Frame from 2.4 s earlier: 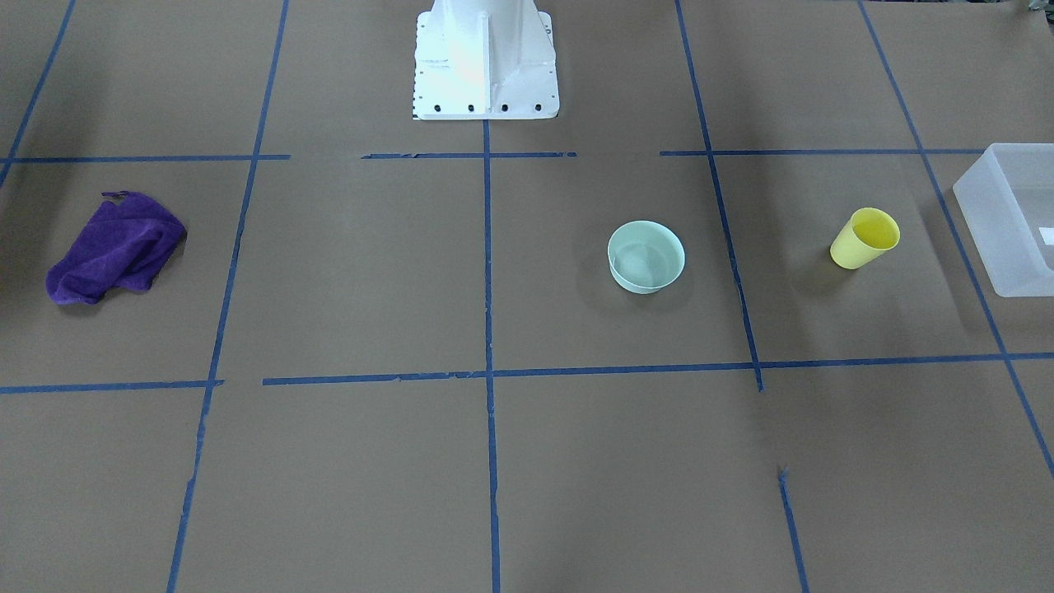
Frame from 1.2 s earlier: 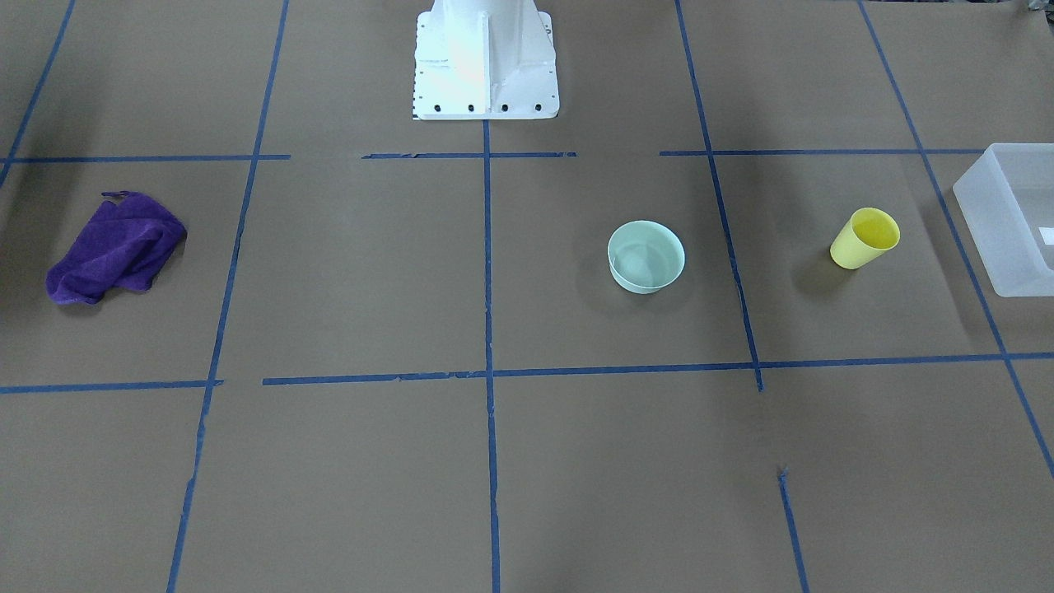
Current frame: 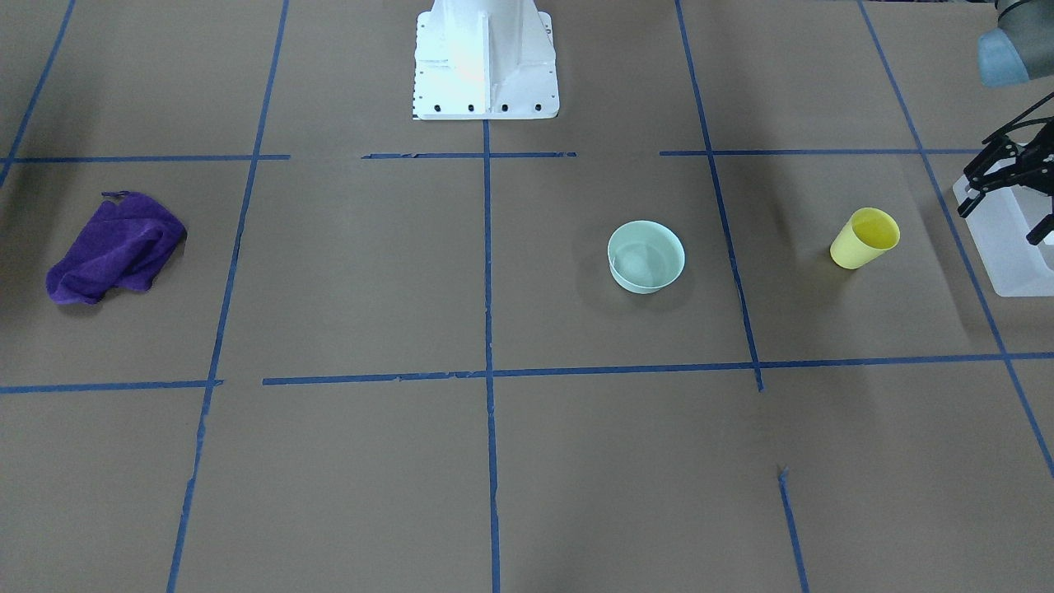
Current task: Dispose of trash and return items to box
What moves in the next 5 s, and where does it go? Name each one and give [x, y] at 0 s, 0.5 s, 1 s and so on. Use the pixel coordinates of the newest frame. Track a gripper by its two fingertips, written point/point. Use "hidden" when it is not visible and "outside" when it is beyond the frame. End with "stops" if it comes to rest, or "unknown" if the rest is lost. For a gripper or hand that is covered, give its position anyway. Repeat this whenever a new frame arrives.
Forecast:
yellow cup: [865, 237] [865, 237] [865, 237] [866, 234] [871, 221] [961, 209] [1052, 196] [1046, 187] [1039, 180] [1030, 185] [1028, 185]
robot's left gripper: [1028, 242]/[964, 216] [943, 246]/[906, 235] [924, 247]/[891, 239] [895, 248]/[885, 245] [897, 231]/[895, 230] [994, 203]/[993, 202] outside outside outside [1049, 186]/[1043, 183] outside/[1035, 175]

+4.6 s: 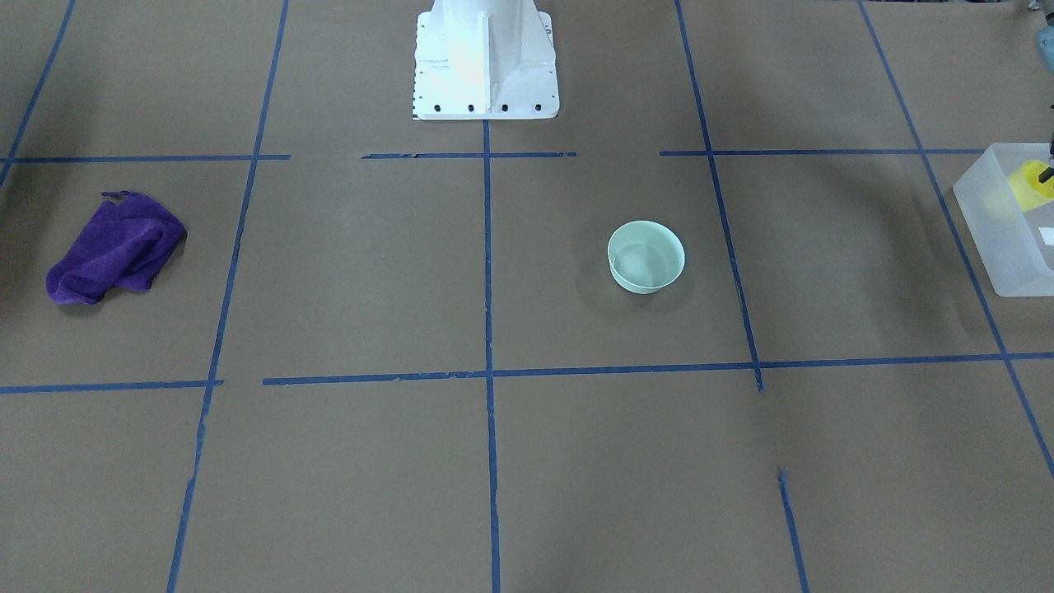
purple cloth: [117, 249] [117, 249] [117, 249] [117, 249] [115, 250] [105, 255] [95, 261] [91, 264] hidden hidden hidden
robot's left gripper: [1051, 187]/[1040, 181] outside/[1034, 171] outside/[1042, 178] outside/[1043, 176] outside/[1043, 175] outside/[1044, 174] outside/[1043, 175] outside/[1044, 174] outside/[1043, 174] outside/[1036, 178] [1008, 226]/[946, 196]
robot's right gripper: outside outside outside [118, 240]/[54, 255] [171, 238]/[112, 246] [150, 244]/[130, 246] [88, 242]/[85, 243] outside outside outside outside

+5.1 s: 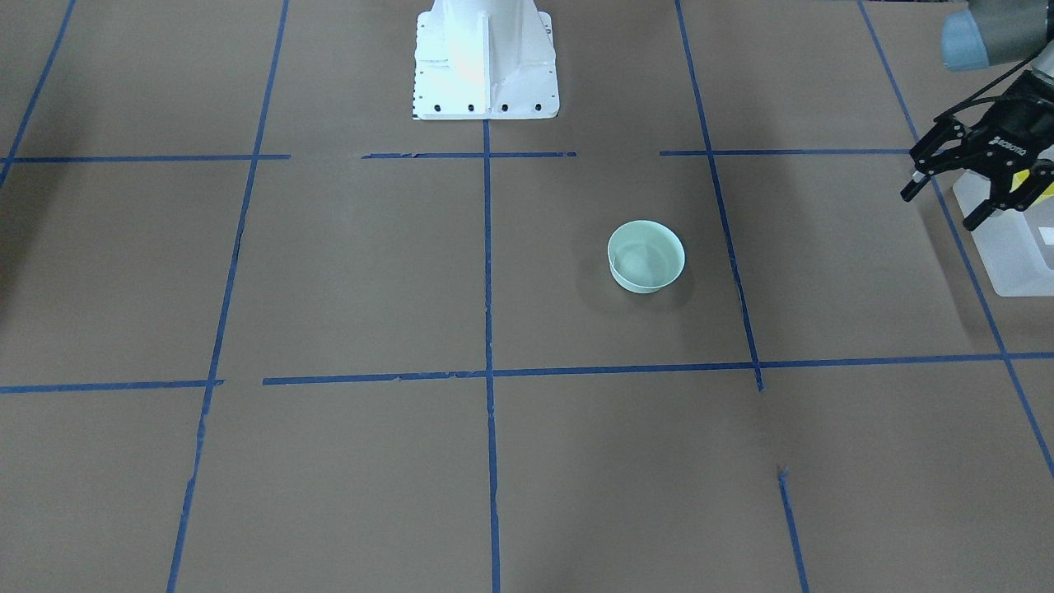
pale green bowl: [646, 257] [646, 257] [646, 257] [646, 257] [657, 245] [669, 234] [763, 220] [916, 205] [1047, 193] hidden hidden
robot's left gripper: [966, 229]/[906, 201] [825, 241]/[784, 229] [742, 256]/[703, 255] [700, 252]/[664, 254] [676, 256]/[664, 256] [674, 243]/[672, 243] [801, 237]/[800, 236] [981, 215]/[979, 214] outside outside outside

